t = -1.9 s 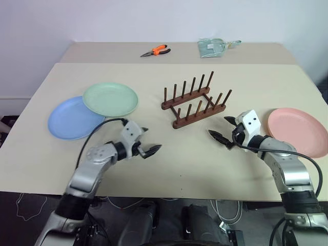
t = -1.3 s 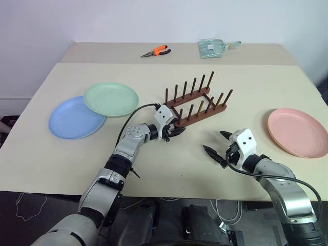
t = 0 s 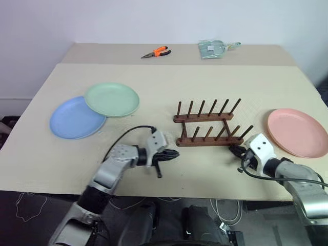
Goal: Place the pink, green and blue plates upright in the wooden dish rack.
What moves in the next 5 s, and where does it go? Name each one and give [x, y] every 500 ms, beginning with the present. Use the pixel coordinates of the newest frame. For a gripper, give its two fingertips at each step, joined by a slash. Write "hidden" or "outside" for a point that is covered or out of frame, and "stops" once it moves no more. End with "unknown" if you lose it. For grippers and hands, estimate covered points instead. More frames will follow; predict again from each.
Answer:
wooden dish rack: [210, 127] [207, 110] [207, 109] stops
pink plate: [299, 133] [296, 131] [297, 132] [299, 124] [268, 56] [240, 66] [242, 74] [246, 89] [244, 91] [250, 93] [248, 92]
green plate: [110, 99] [110, 99] [110, 99] [110, 99] [110, 99] [110, 99] [110, 99] [110, 100] [110, 100] [114, 99] [120, 96]
left gripper: [178, 152]/[180, 154] [179, 126]/[181, 128] [180, 135]/[181, 137] [187, 134]/[188, 136] [182, 132]/[183, 134] [180, 131]/[181, 133] [181, 131]/[182, 133] [174, 126]/[178, 129] [138, 106]/[151, 113] [79, 102]/[90, 101] [94, 100]/[99, 98]
right gripper: [229, 148]/[230, 146] [223, 129]/[225, 127] [253, 129]/[270, 120] [269, 128]/[272, 126] [258, 61]/[261, 59] [240, 64]/[243, 63] [244, 69]/[247, 68] [252, 69]/[261, 65] [242, 69]/[267, 52] [176, 117]/[189, 91] [173, 120]/[185, 96]

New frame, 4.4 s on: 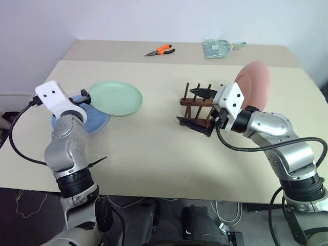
pink plate: [250, 93] [248, 92] [247, 92] [246, 92] [246, 92] [246, 92] [246, 92] [246, 92] [246, 92] [245, 92] [243, 92]
green plate: [115, 98] [113, 99] [149, 82] [177, 71] [197, 49] [210, 54] [221, 68] [221, 87] [221, 90] [220, 90] [217, 90]
blue plate: [80, 115] [78, 116] [78, 116] [78, 116] [78, 116] [78, 116] [78, 116] [78, 116] [78, 116] [95, 103] [121, 79]
left gripper: [77, 101]/[89, 100] [87, 105]/[93, 103] [122, 81]/[126, 80] [149, 64]/[152, 62] [117, 65]/[134, 67] [136, 101]/[153, 113] [150, 110]/[166, 124] [137, 110]/[156, 122] [70, 102]/[99, 99] [53, 97]/[76, 89] [85, 76]/[97, 71]
right gripper: [176, 116]/[189, 90] [174, 121]/[187, 96] [170, 116]/[177, 95] [169, 107]/[170, 96] [189, 81]/[191, 76] [203, 67]/[207, 66] [214, 71]/[217, 70] [207, 75]/[213, 69] [187, 69]/[207, 38] [164, 95]/[177, 60] [156, 108]/[164, 76]

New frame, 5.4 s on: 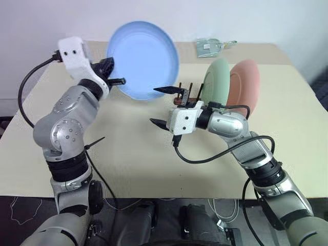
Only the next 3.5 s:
pink plate: [241, 91] [239, 91] [236, 90] [236, 90] [236, 90] [236, 90] [236, 90] [234, 92]
green plate: [215, 90] [213, 89] [210, 89] stops
blue plate: [143, 60] [154, 64] [168, 52] [177, 53] [183, 57] [189, 61] [184, 88] [181, 89]
left gripper: [110, 59]/[113, 57] [123, 62]/[126, 61] [53, 49]/[80, 44] [64, 67]/[93, 66] [100, 92]/[125, 98] [130, 113]/[150, 123] [131, 113]/[152, 124] [135, 114]/[156, 126]
right gripper: [150, 119]/[153, 89] [153, 104]/[152, 94] [159, 84]/[160, 81] [168, 74]/[170, 71] [176, 65]/[179, 64] [183, 58]/[186, 58] [177, 78]/[180, 77] [169, 89]/[188, 71]

